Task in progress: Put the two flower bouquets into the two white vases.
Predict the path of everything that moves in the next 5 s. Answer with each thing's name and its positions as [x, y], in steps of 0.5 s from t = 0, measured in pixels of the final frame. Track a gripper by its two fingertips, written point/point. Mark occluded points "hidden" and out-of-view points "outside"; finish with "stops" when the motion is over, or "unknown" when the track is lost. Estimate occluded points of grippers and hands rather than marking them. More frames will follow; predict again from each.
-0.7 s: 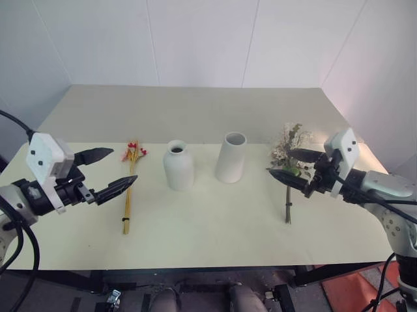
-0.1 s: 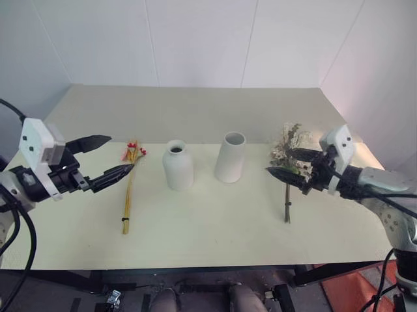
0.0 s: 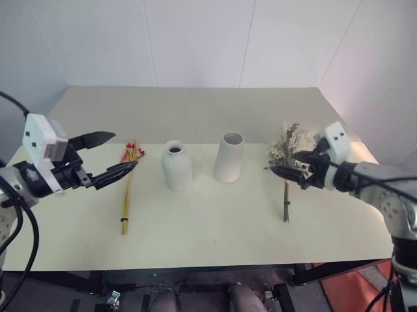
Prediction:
dried rose bouquet: [289, 165] [288, 164] [294, 125] [283, 45] [257, 48] [237, 63] [229, 85] [230, 88] [231, 88] [234, 87] [235, 88]
yellow-stemmed wheat and flower bouquet: [128, 185] [126, 185] [125, 186] [124, 187] [124, 187] [124, 187] [125, 186] [128, 185] [123, 175] [111, 124] [144, 31]
left gripper: [116, 135]/[139, 161] [124, 133]/[145, 161] [128, 128]/[149, 157] [129, 120]/[148, 148] [130, 121]/[148, 149] [126, 126]/[145, 152] [112, 146]/[134, 163] [110, 175]/[128, 181] [119, 178]/[125, 180] [109, 134]/[112, 136] [144, 37]/[148, 39]
right gripper: [291, 155]/[269, 168] [290, 169]/[277, 176] [289, 148]/[282, 151] [271, 77]/[265, 77] [245, 84]/[238, 85] [238, 101]/[226, 104] [253, 129]/[235, 142] [256, 144]/[246, 170] [260, 150]/[256, 179] [266, 155]/[262, 183] [272, 159]/[264, 183]

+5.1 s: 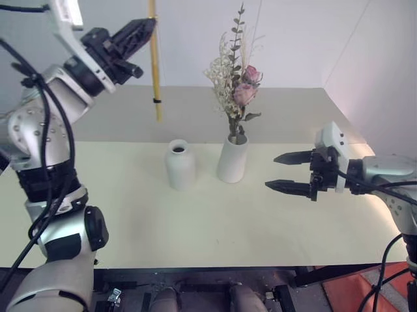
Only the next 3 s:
yellow-stemmed wheat and flower bouquet: [152, 16] [179, 55] [185, 77] [190, 95] [192, 99] stops
left gripper: [153, 19]/[157, 21] [176, 70]/[180, 72] [181, 93]/[184, 95] [137, 117]/[159, 125] [121, 133]/[146, 147] [115, 146]/[137, 167] [109, 159]/[129, 187]
right gripper: [273, 160]/[265, 183] [278, 162]/[267, 185] [278, 162]/[267, 185] [279, 164]/[269, 188] [282, 165]/[272, 188] [286, 164]/[275, 187] [291, 164]/[279, 187]

